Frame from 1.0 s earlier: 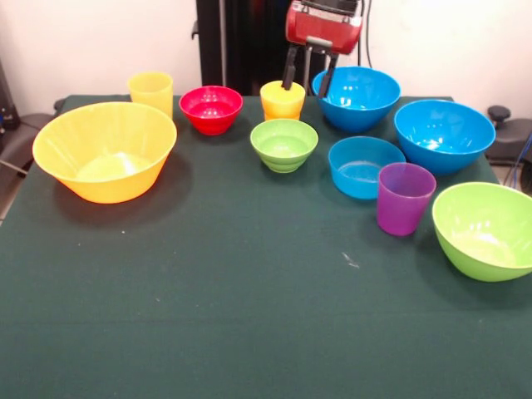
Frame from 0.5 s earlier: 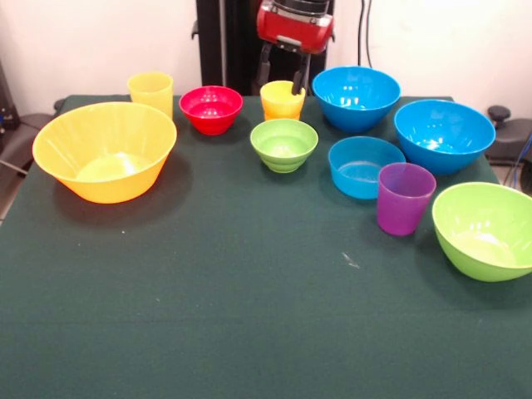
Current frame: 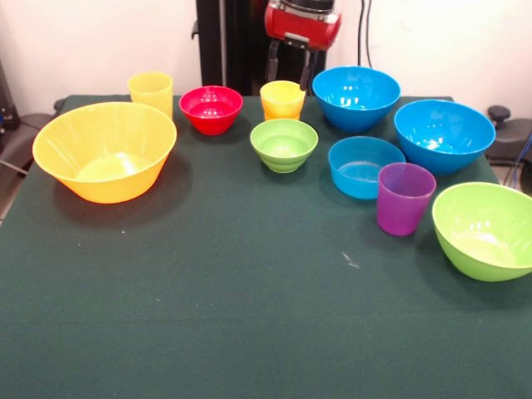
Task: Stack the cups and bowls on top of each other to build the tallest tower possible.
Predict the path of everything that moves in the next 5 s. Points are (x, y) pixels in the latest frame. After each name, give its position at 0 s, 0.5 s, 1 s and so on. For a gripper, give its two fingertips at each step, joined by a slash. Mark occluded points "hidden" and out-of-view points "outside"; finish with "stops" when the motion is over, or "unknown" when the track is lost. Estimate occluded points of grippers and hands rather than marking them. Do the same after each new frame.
small green bowl: (284, 145) (284, 145) (284, 145) (284, 145) (284, 145) (286, 144) (289, 142) (287, 146) (285, 151) (283, 154) (278, 158)
robot gripper: (269, 82)/(303, 90) (278, 80)/(312, 87) (283, 79)/(318, 86) (291, 79)/(325, 85) (298, 78)/(333, 84) (292, 93)/(327, 101) (278, 130)/(309, 140) (266, 154)/(298, 161) (264, 159)/(297, 164) (262, 162)/(296, 167) (257, 165)/(290, 171)

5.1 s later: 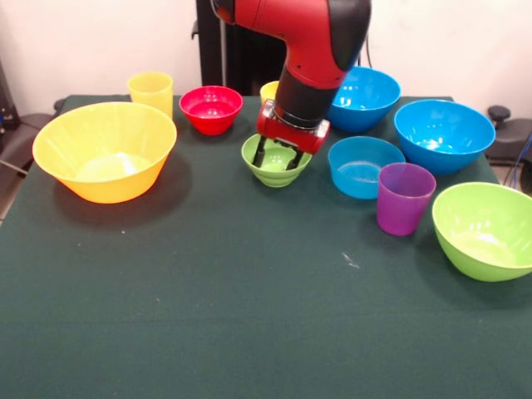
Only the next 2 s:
small green bowl: (277, 159) (266, 166) (257, 172) (251, 177) (249, 179)
robot gripper: (256, 166)/(288, 172) (243, 174)/(278, 179) (235, 181)/(270, 186) (229, 186)/(264, 191) (226, 188)/(261, 193)

